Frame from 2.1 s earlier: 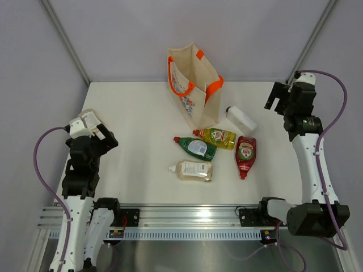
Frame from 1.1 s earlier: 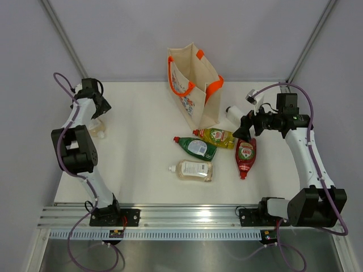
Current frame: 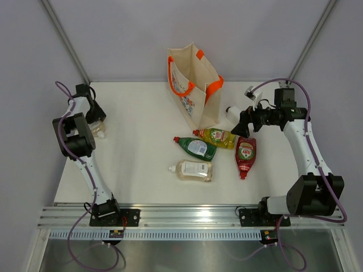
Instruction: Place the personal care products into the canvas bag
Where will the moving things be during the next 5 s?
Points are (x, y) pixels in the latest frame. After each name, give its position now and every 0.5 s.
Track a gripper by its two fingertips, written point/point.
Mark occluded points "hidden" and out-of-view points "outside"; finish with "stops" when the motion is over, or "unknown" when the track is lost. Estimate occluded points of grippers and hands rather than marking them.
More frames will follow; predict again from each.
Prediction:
clear bottle with white cap: (94, 123) (111, 124) (142, 115) (166, 88) (189, 55) (197, 74) hidden hidden hidden hidden hidden
robot's left gripper: (87, 131)/(101, 123) (106, 128)/(115, 120) (139, 128)/(144, 118) (166, 90)/(171, 81) (188, 52)/(196, 44) (186, 70)/(198, 61) (182, 55)/(197, 48) (160, 85)/(178, 83) (144, 123)/(161, 120) (140, 126)/(157, 123) (139, 129)/(156, 126)
robot's right gripper: (232, 132)/(241, 121) (232, 133)/(241, 122) (230, 135)/(239, 125) (231, 136)/(240, 126) (230, 138)/(240, 128) (230, 141)/(240, 130) (227, 152)/(231, 135) (222, 144)/(226, 129) (215, 144)/(217, 129) (211, 146)/(214, 131) (210, 150)/(214, 137)

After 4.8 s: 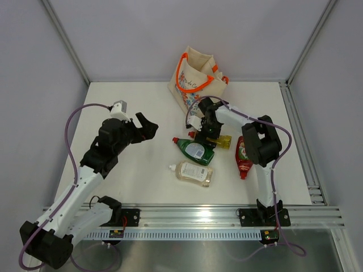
canvas bag with orange handles: (198, 87) (198, 87) (198, 87) (198, 87) (198, 87) (198, 87) (198, 88) (193, 99) (189, 106) stops
yellow dish soap bottle: (212, 139) (210, 143) (213, 146) (216, 144) (215, 111) (215, 78) (214, 51) (192, 82) (180, 99) hidden hidden
green dish soap bottle: (195, 151) (191, 155) stops
robot's left gripper: (140, 129)/(157, 125) (139, 130)/(156, 126) (142, 132)/(158, 127) (145, 132)/(160, 127) (146, 132)/(161, 127) (147, 132)/(162, 127) (148, 133)/(163, 128) (150, 135)/(164, 129) (151, 138)/(165, 133) (155, 154)/(169, 144) (148, 158)/(164, 148)
robot's right gripper: (211, 149)/(214, 136) (205, 150)/(212, 143) (207, 149)/(212, 148) (210, 147)/(215, 145) (208, 139)/(211, 138) (206, 82)/(210, 81) (208, 53)/(214, 53) (185, 99)/(189, 96) (180, 98)/(190, 88) (209, 125)/(212, 110) (194, 174)/(199, 157)

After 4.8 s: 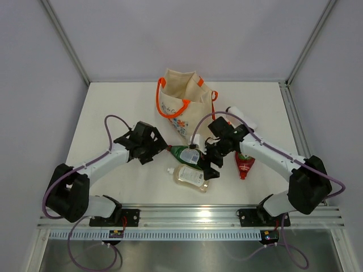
green dish soap bottle: (189, 156) (189, 156) (188, 156) (186, 158) (190, 158) (188, 147) (194, 73) (188, 95) hidden hidden hidden
robot's left gripper: (153, 158)/(168, 147) (136, 168)/(151, 157) (134, 170)/(148, 159) (135, 167)/(149, 157) (138, 163)/(151, 154) (142, 158)/(156, 154) (146, 158)/(161, 157) (152, 159)/(166, 160) (169, 159)/(182, 170) (183, 165)/(186, 184) (187, 174)/(187, 191)
robot's right gripper: (205, 178)/(206, 162) (182, 164)/(191, 149) (178, 160)/(188, 147) (178, 162)/(180, 156) (190, 155)/(192, 152) (178, 146)/(179, 143) (186, 68)/(189, 64) (180, 85)/(183, 83) (177, 112)/(185, 105) (204, 109)/(210, 96) (212, 141)/(214, 125)

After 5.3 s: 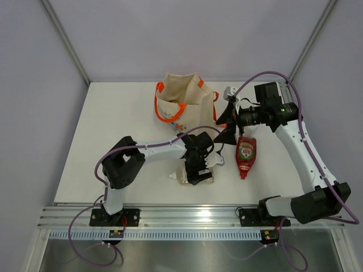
clear bottle with white cap: (194, 175) (192, 170) (187, 171) (178, 169) (182, 171) (193, 180) (200, 186) (199, 186) (195, 179) (181, 122) (186, 79)
robot's left gripper: (193, 169)/(195, 184) (187, 163)/(196, 177) (182, 164)/(193, 177) (173, 164)/(186, 170) (176, 160)/(187, 162) (183, 159)/(191, 159) (154, 140)/(170, 142) (134, 150)/(152, 150) (129, 151)/(148, 149) (132, 152)/(149, 148) (133, 150)/(149, 147)
robot's right gripper: (214, 140)/(216, 123) (219, 126)/(225, 110) (220, 119)/(229, 105) (221, 117)/(230, 104) (219, 125)/(225, 112) (218, 174)/(215, 157) (211, 188)/(199, 171) (204, 196)/(193, 180) (196, 190)/(192, 175) (175, 122)/(179, 109) (176, 75)/(190, 69)

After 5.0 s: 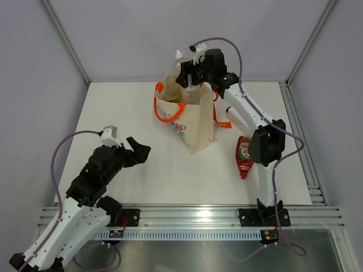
canvas bag with orange handles: (187, 111) (189, 114) (189, 118) (188, 118) (188, 118) (188, 118) (188, 118) (190, 118) (193, 116) (194, 118) (192, 121)
clear bottle with white cap: (186, 75) (187, 114) (190, 122) (190, 122) (190, 122) (190, 122) (190, 122) (190, 122) (190, 122) hidden (186, 124)
white bottle with dark cap: (241, 120) (241, 120) (241, 120) (241, 120) (241, 120) (241, 118) (247, 97) (216, 84) (201, 105) (189, 110) (194, 116)
robot's right gripper: (177, 81)/(190, 75) (180, 119)/(186, 106) (188, 94)/(197, 80) (233, 110)/(246, 101) (237, 122)/(247, 113) (238, 119)/(245, 117) (243, 92)/(248, 95) (197, 78)/(201, 76) (194, 112)/(198, 108) (183, 113)/(190, 105) (216, 101)/(231, 97)

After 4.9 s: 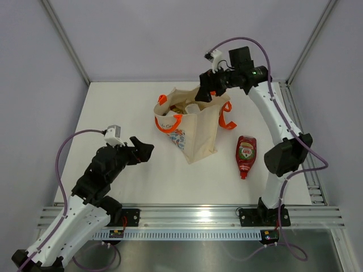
red dish soap bottle: (246, 155) (246, 155) (245, 155) (244, 154) (244, 154) (241, 152) (235, 149) (228, 145) (226, 143) stops
robot's left gripper: (136, 148)/(152, 145) (136, 150)/(152, 147) (137, 151)/(153, 148) (137, 151)/(153, 148) (139, 150)/(156, 146) (138, 148)/(154, 145) (139, 149)/(156, 146) (147, 145)/(162, 143) (153, 145)/(167, 144) stops
robot's right gripper: (196, 99)/(208, 90) (232, 132)/(249, 136) (236, 141)/(253, 148) (236, 144)/(252, 150) (236, 150)/(252, 154) (234, 147)/(242, 151) (237, 145)/(239, 147) (235, 143)/(236, 145) (230, 138)/(233, 141) (230, 134)/(242, 138) (220, 139)/(234, 142)

